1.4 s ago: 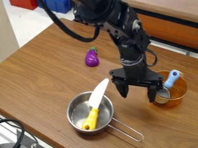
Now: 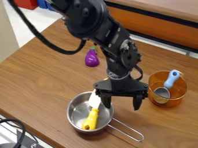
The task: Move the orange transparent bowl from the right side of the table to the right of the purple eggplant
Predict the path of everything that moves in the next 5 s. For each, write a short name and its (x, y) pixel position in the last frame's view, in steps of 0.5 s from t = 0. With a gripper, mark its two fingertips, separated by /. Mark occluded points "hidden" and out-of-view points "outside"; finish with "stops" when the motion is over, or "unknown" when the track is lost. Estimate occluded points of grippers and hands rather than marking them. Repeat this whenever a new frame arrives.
orange transparent bowl: (167, 89) (167, 89) (167, 89) (167, 89) (167, 89) (167, 89) (168, 89) (164, 85) (156, 76) (146, 75) (136, 73)
blue-handled scoop: (166, 87) (166, 87) (166, 87) (166, 87) (166, 87) (167, 87) (167, 88) (163, 83) (156, 74) (145, 72) (135, 71)
black robot gripper: (108, 108)/(136, 110) (121, 94)/(149, 94) (129, 83)/(156, 81) (133, 83)/(159, 81) (132, 85)/(157, 83) (135, 87)/(158, 87) (143, 90)/(155, 90) (142, 87)/(149, 87) (135, 81)/(141, 79) (126, 78)/(131, 77) (116, 76)/(122, 75)

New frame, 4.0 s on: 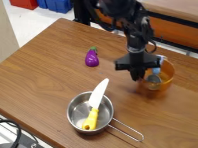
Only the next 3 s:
orange transparent bowl: (156, 76) (146, 75) (136, 73) (125, 72) (123, 72) stops
blue-handled scoop: (156, 74) (145, 72) (135, 71) (125, 69) (123, 69) stops
black robot gripper: (135, 81)/(141, 79) (126, 78)/(131, 77) (116, 76)/(122, 75) (107, 73)/(112, 73) (101, 71)/(112, 71) (97, 68)/(114, 69) (94, 66)/(115, 68)

